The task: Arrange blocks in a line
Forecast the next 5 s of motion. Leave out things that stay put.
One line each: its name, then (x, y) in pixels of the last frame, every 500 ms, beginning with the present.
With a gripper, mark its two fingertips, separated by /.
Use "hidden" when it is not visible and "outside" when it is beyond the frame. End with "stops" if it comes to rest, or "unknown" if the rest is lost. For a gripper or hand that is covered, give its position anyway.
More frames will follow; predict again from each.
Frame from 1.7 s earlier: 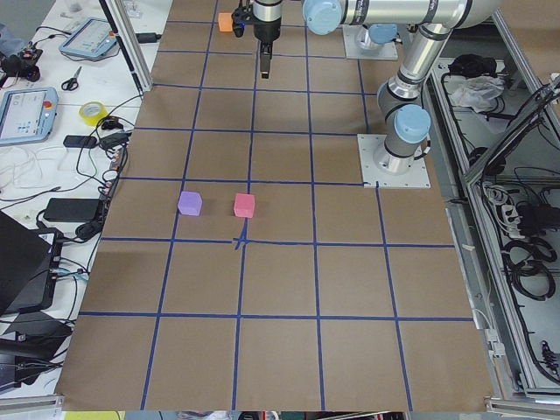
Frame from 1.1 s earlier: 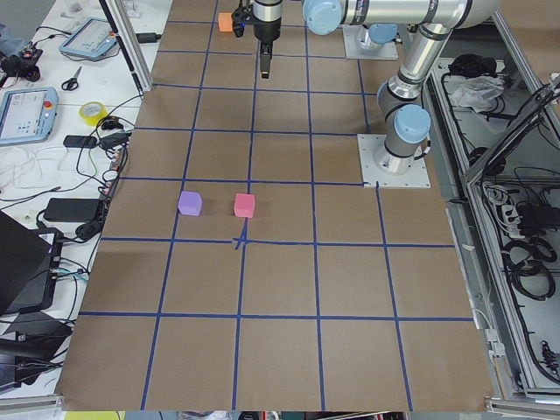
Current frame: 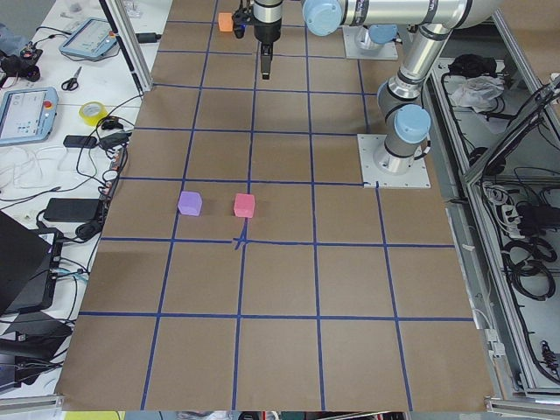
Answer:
orange block: (226, 22) (226, 22) (226, 22) (226, 22) (226, 22) (226, 22) (226, 22) (226, 22) (226, 22) (227, 30) (228, 42)
robot's right gripper: outside outside outside outside (232, 7)/outside (228, 13)/(226, 2) (224, 18)/(223, 7) (224, 23)/(224, 12) (224, 26)/(225, 16) (222, 21)/(223, 15) (223, 29)/(224, 22)

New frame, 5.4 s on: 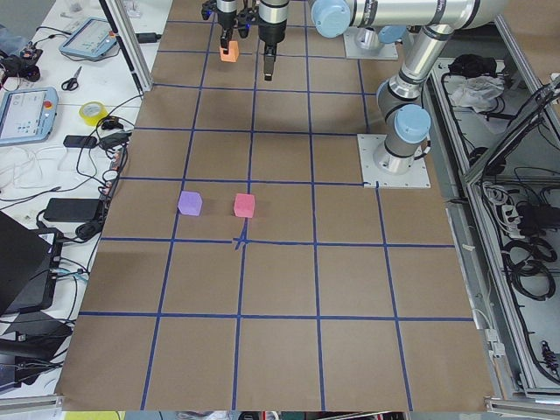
orange block: (229, 52) (228, 67) (228, 82) (229, 86) (231, 90) stops
robot's left gripper: (268, 81)/(269, 62) (268, 82)/(269, 63) (268, 82)/(269, 63) (268, 82)/(269, 63) (268, 82)/(269, 63) (267, 82)/(268, 62) (249, 74)/(248, 55) (234, 70)/(233, 52) (230, 80)/(230, 62) (227, 90)/(230, 73) (228, 94)/(231, 80)
robot's right gripper: (226, 53)/(229, 46) (226, 79)/(228, 71) (227, 87)/(228, 80) (229, 92)/(230, 85) (229, 92)/(230, 80) (222, 66)/(224, 54) (233, 22)/(233, 10) outside outside stops

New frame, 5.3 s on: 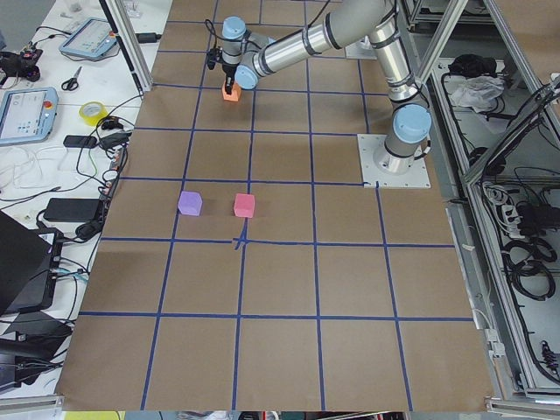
orange block: (231, 90) (223, 108) (214, 126) (215, 153) (217, 180) (216, 188) (215, 196) (217, 201) stops
robot's left gripper: (229, 95)/(231, 85) (222, 96)/(223, 88) (211, 124)/(212, 115) (212, 160)/(212, 149) (215, 183)/(215, 172) (214, 196)/(215, 185) (211, 200)/(212, 188) (214, 206)/(215, 194) (218, 207)/(218, 196) (219, 201)/(222, 178) (247, 115)/(247, 91)

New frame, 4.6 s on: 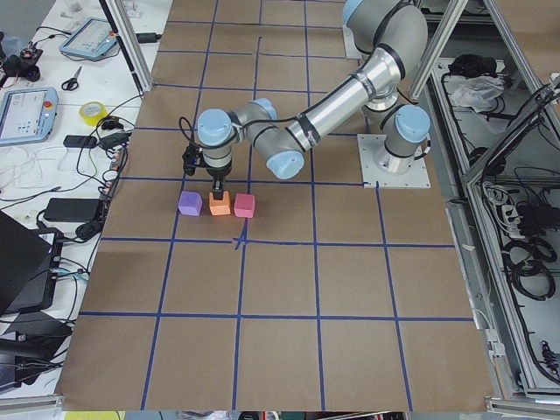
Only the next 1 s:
robot's left gripper: (222, 194)/(224, 170) (253, 101)/(252, 77) (273, 53)/(273, 32)

